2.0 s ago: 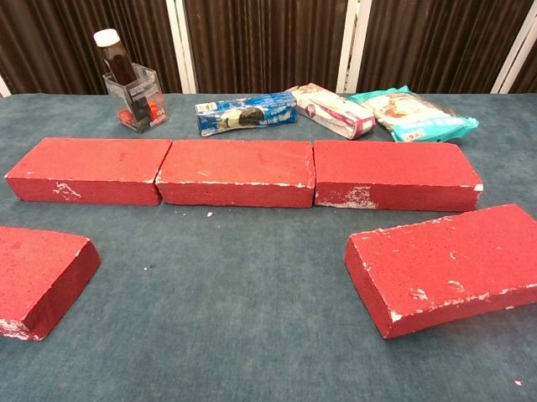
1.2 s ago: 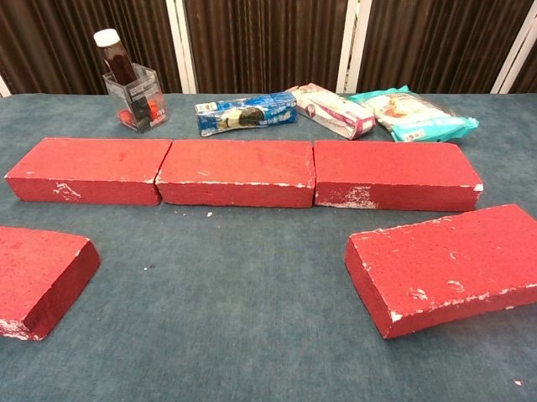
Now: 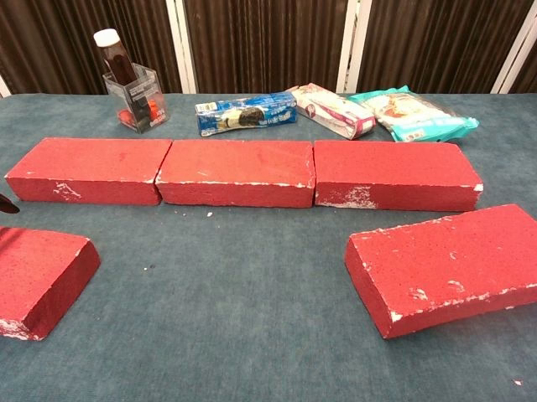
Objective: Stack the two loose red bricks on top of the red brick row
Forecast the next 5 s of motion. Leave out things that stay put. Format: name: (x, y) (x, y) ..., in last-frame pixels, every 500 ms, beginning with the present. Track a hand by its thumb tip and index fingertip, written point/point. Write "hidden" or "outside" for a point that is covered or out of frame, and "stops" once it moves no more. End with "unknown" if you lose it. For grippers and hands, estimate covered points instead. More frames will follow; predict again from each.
red foam brick: (35, 278) (35, 278) (35, 278) (35, 278) (35, 278) (35, 278) (33, 276) (23, 205) (57, 142) (137, 135) (154, 127)
left hand: (0, 289)/(18, 211) (0, 297)/(29, 220) (0, 301)/(37, 224) (0, 301)/(28, 224) (0, 303)/(31, 224) (0, 307)/(33, 230) (0, 306)/(30, 231) (0, 233)/(4, 162) (14, 164)/(76, 103) (130, 155)/(170, 102) (155, 145)/(187, 97)

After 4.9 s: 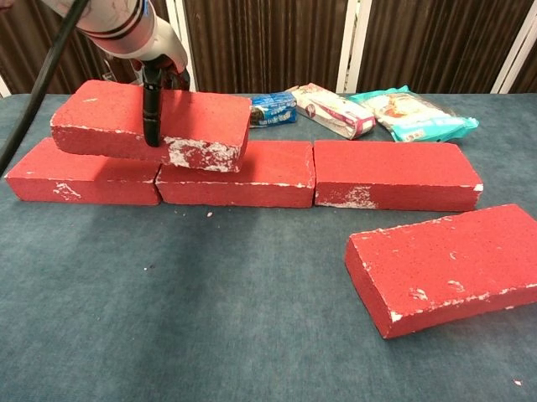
red foam brick: (152, 126) (161, 131) (169, 137) (158, 139) (151, 142) (151, 143) (149, 141) (152, 141) (157, 143) stops
left hand: (153, 144)/(186, 95) (162, 150)/(192, 103) (174, 155)/(197, 109) (164, 156)/(188, 111) (155, 159)/(179, 114) (156, 161)/(180, 115) (155, 158)/(178, 113) (156, 159)/(180, 113) (159, 161)/(186, 115) (157, 160)/(186, 116) (153, 161)/(184, 116)

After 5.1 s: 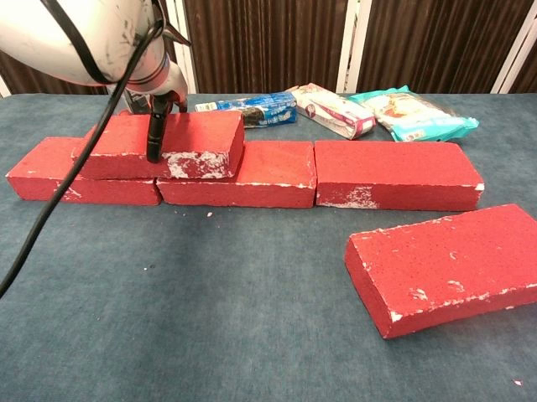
left hand: (153, 161)/(183, 116) (153, 161)/(183, 116) (151, 161)/(182, 116) (151, 161)/(181, 116) (152, 161)/(183, 116) (151, 162)/(181, 116) (149, 162)/(179, 116) (150, 164)/(179, 116) (158, 160)/(186, 109) (175, 136)/(206, 79) outside

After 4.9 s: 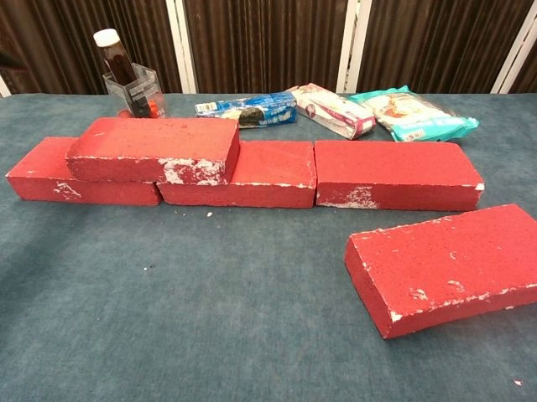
red foam brick: (451, 268) (451, 268) (451, 268) (451, 268) (451, 268) (451, 268) (451, 268) (451, 266) (446, 258) (419, 184) (409, 113)
right hand: outside outside outside (535, 264)/(444, 187) (518, 285)/(417, 205) (506, 299)/(406, 219) (498, 306)/(400, 228) (491, 303)/(394, 227) (477, 293)/(385, 219) (447, 215)/(362, 137) (416, 138)/(353, 74)

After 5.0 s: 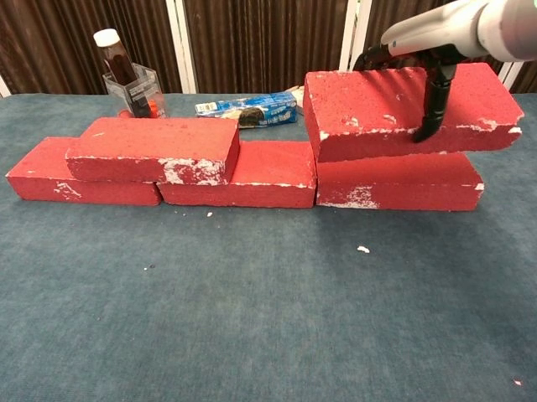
red foam brick: (409, 113) (397, 132) (364, 138) (334, 139) (321, 138) (316, 144) (318, 146) (322, 144) (320, 145) (318, 147) (315, 148)
right hand: (416, 138)/(353, 74) (403, 154)/(348, 96) (368, 160)/(321, 104) (335, 161)/(294, 105) (321, 160)/(283, 102) (315, 166)/(278, 110) (316, 168)/(280, 111) (319, 165)/(286, 110) (317, 166)/(286, 111) (314, 168)/(284, 113) (310, 169)/(281, 115)

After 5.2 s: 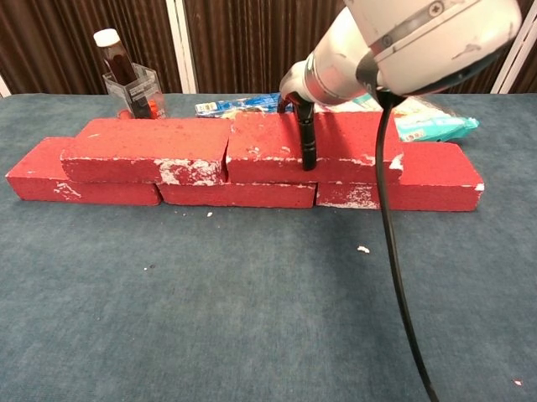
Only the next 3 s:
right hand: (309, 168)/(280, 115) (310, 168)/(282, 115) (310, 168)/(281, 115) (304, 168)/(279, 116) (309, 141)/(291, 74) (388, 104)/(373, 17) outside

